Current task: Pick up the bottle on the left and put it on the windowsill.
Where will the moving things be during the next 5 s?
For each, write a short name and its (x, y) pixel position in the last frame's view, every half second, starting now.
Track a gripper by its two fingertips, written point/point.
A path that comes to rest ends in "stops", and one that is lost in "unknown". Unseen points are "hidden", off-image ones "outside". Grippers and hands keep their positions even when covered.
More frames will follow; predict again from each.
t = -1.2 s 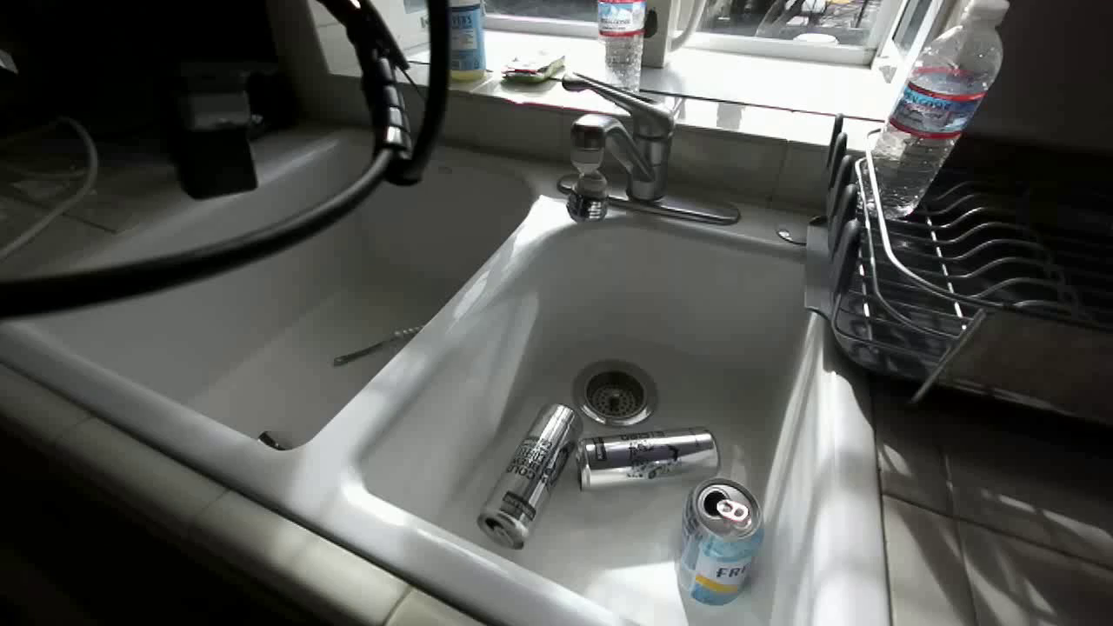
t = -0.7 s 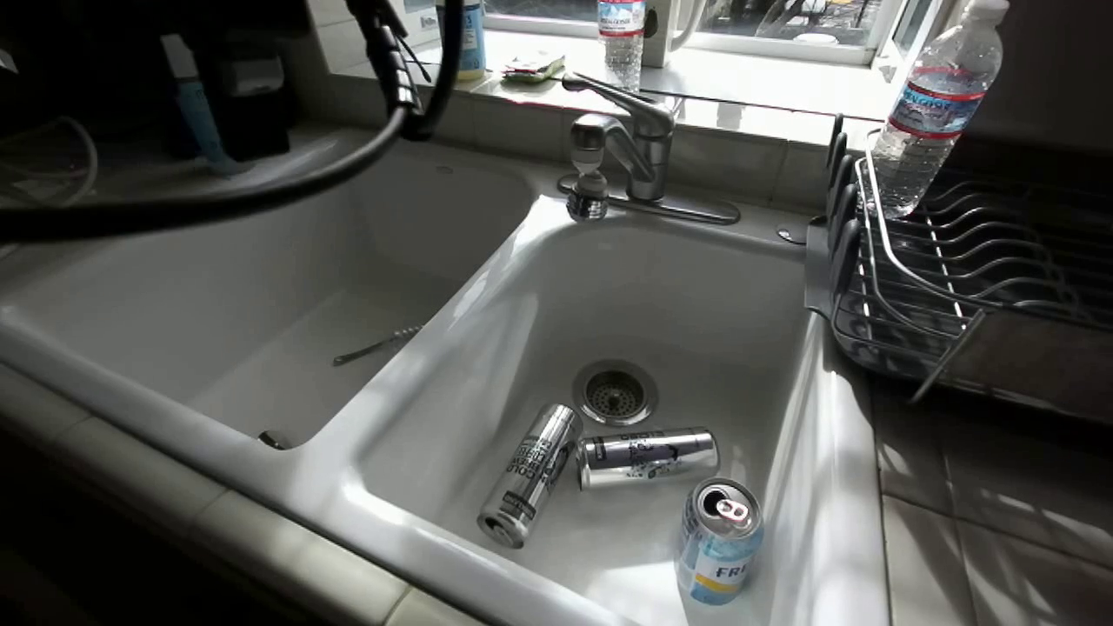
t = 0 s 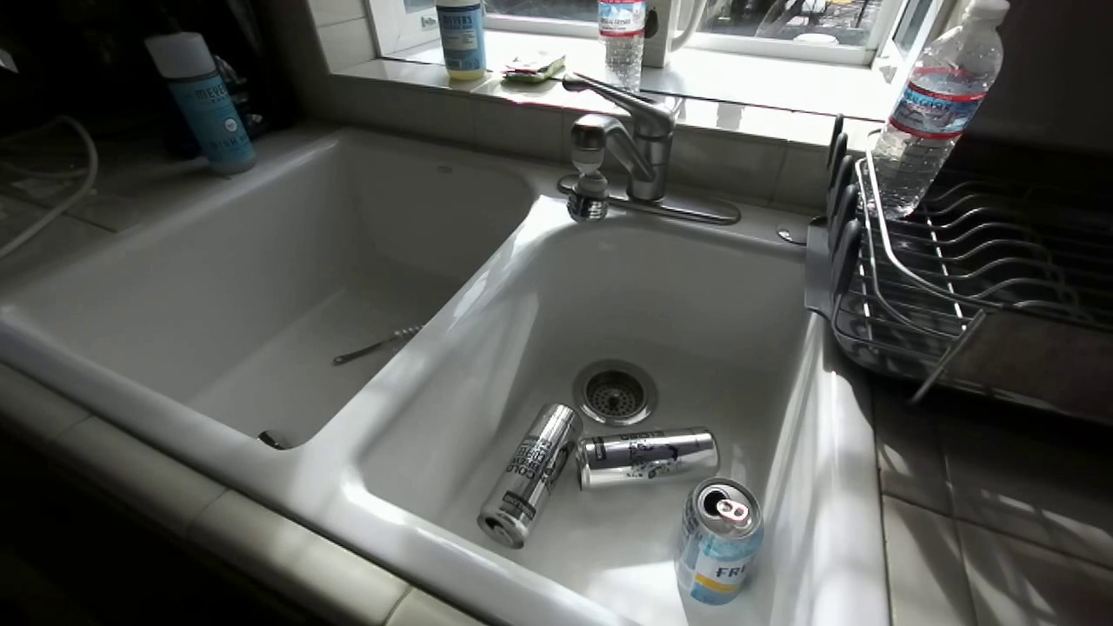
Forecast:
blue spray bottle with white cap: (203, 104) (203, 104) (203, 104) (203, 104) (203, 104) (203, 104) (203, 104) (203, 104) (203, 104) (200, 104) (214, 77)
black robot gripper: outside outside outside outside outside (231, 21)/(125, 35) (234, 34)/(128, 48) (235, 42)/(129, 56) (229, 48)/(133, 63) (210, 51)/(146, 64) outside

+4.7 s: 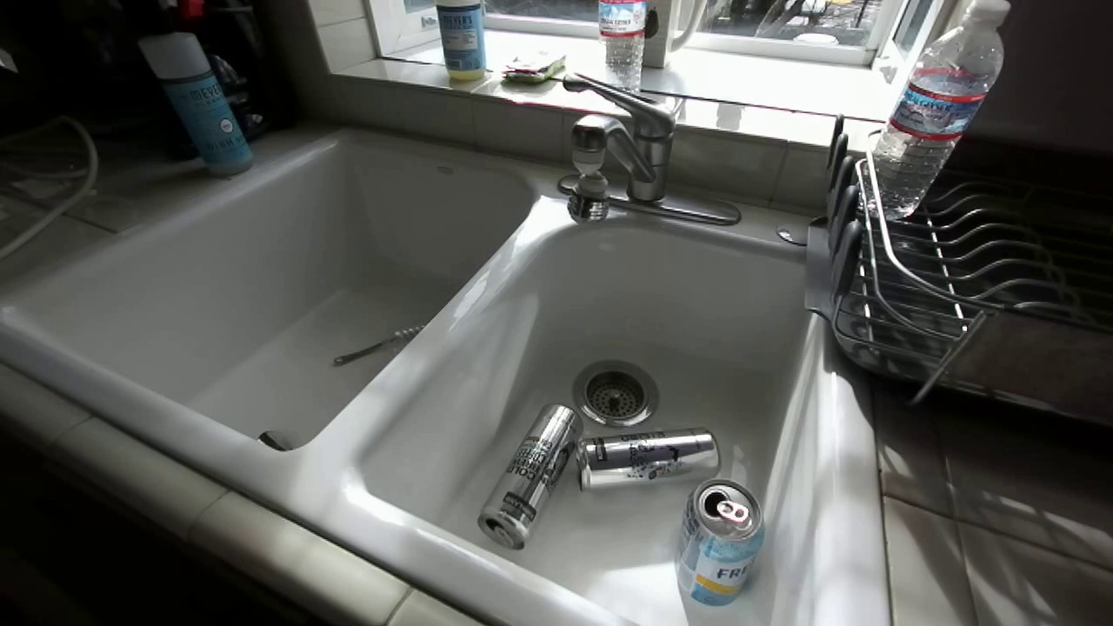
blue spray bottle with white cap: (198, 104) (222, 63) (269, 25) (326, 3) (342, 0) (367, 1) (370, 6) (377, 11) (384, 16) stops

